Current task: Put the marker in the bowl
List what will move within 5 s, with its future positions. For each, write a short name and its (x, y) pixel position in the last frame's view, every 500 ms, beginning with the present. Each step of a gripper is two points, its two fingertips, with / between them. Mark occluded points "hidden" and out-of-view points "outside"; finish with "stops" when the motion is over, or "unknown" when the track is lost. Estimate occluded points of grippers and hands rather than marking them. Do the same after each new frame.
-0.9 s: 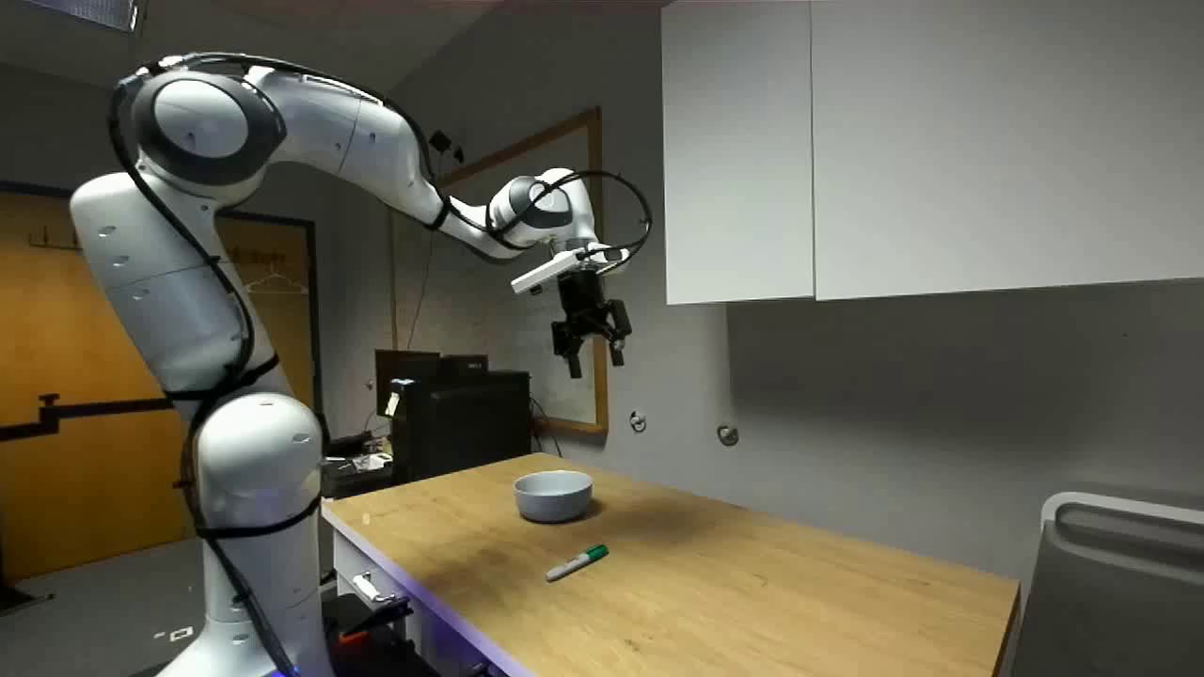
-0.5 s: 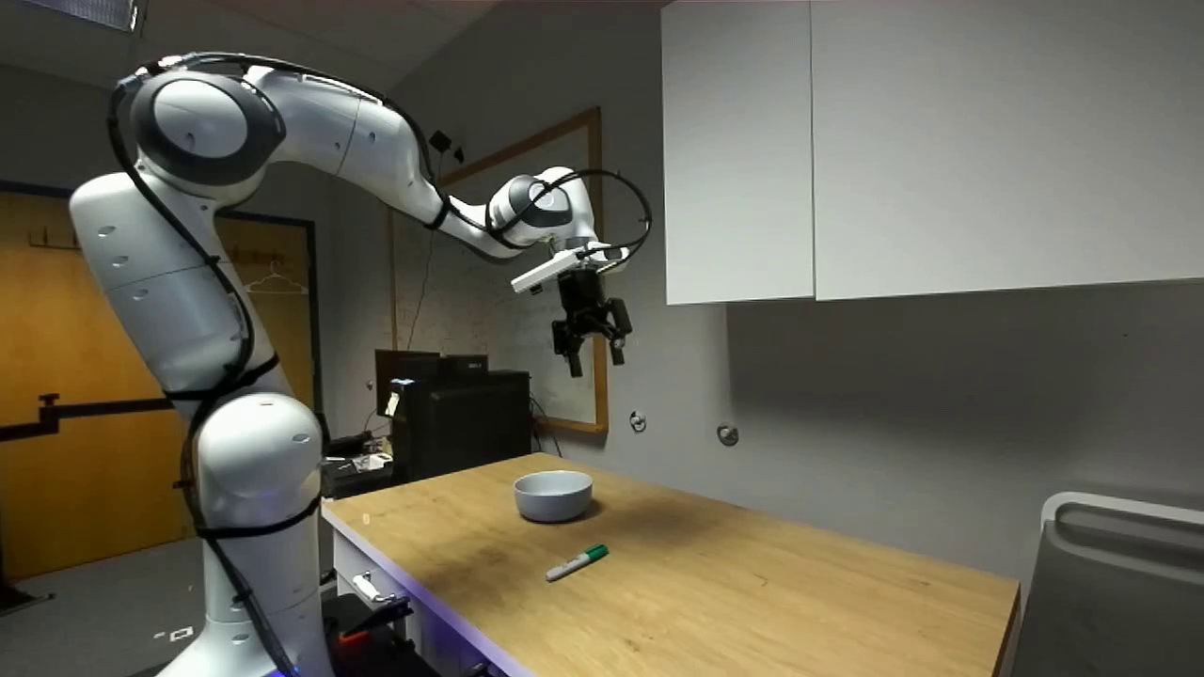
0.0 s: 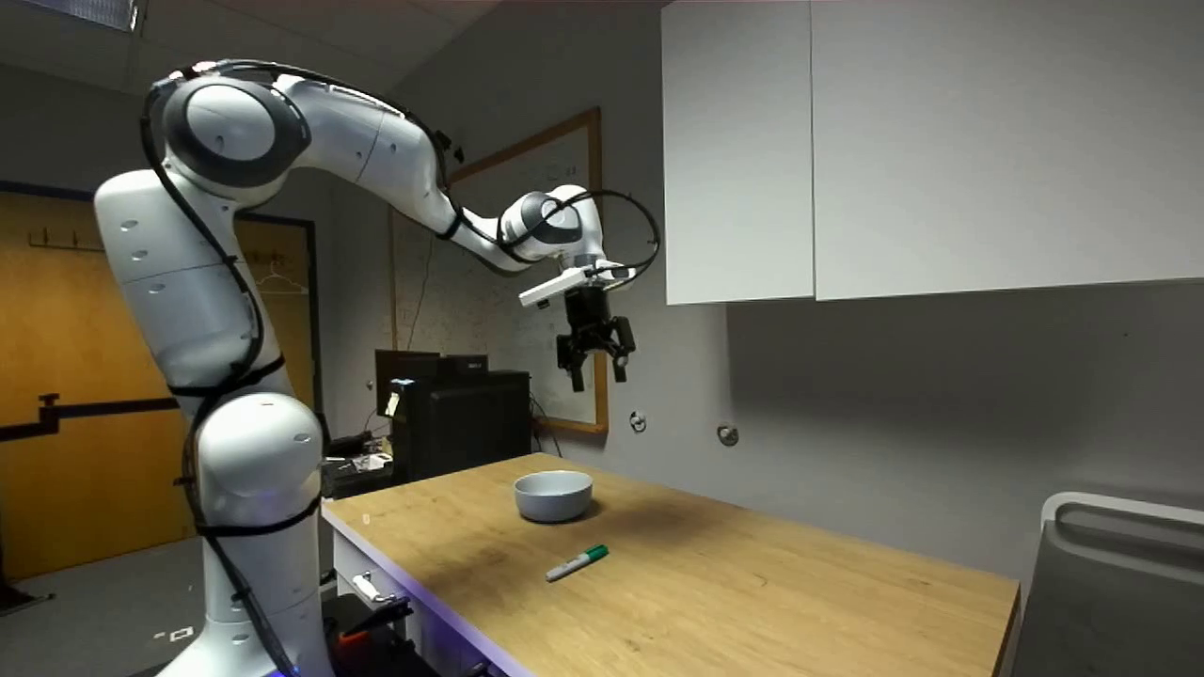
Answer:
gripper: (621, 380)/(581, 389) (630, 448)/(593, 441) (620, 506)/(590, 483) (602, 532)/(574, 506) (588, 555)/(560, 528) (586, 572)/(559, 546) (579, 569)/(566, 558) (581, 556)/(577, 553) (595, 548)/(578, 537) (602, 558)/(573, 539) (594, 571)/(571, 555)

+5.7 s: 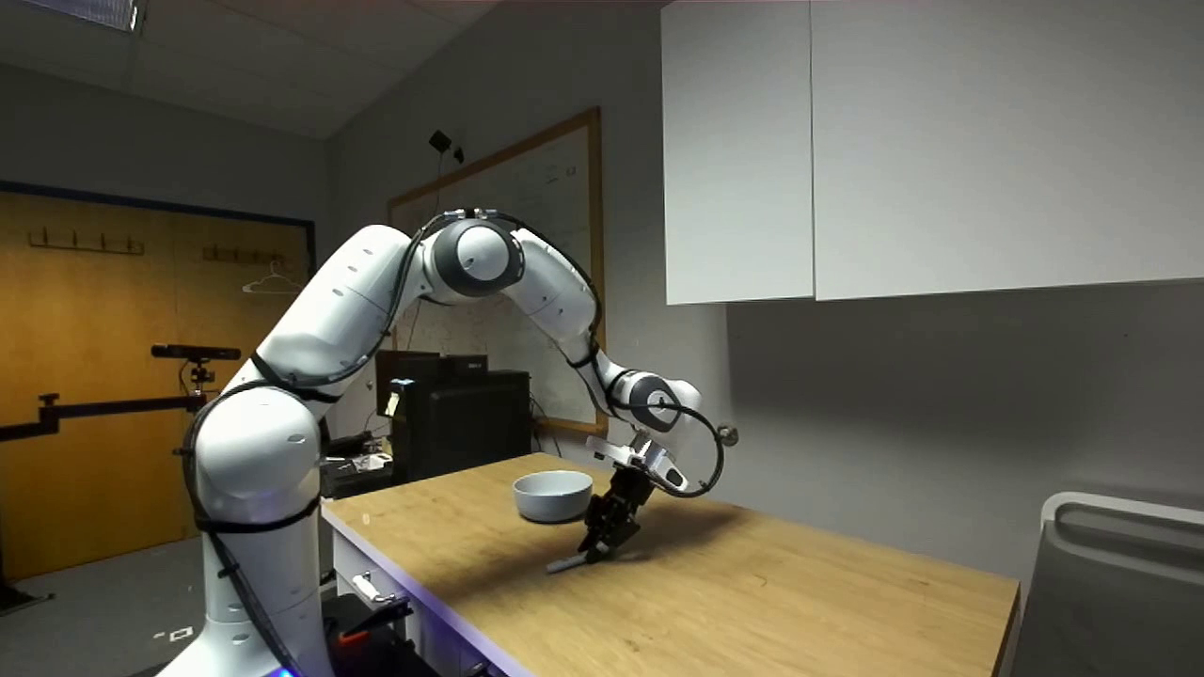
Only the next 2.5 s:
green-capped marker: (579, 559) (607, 530) (598, 487) (579, 472) (569, 480) (559, 487)
gripper: (589, 560)/(582, 554) (622, 526)/(615, 522) (611, 479)/(605, 477) (591, 458)/(585, 456) (576, 451)/(570, 451) (571, 476)/(560, 475)

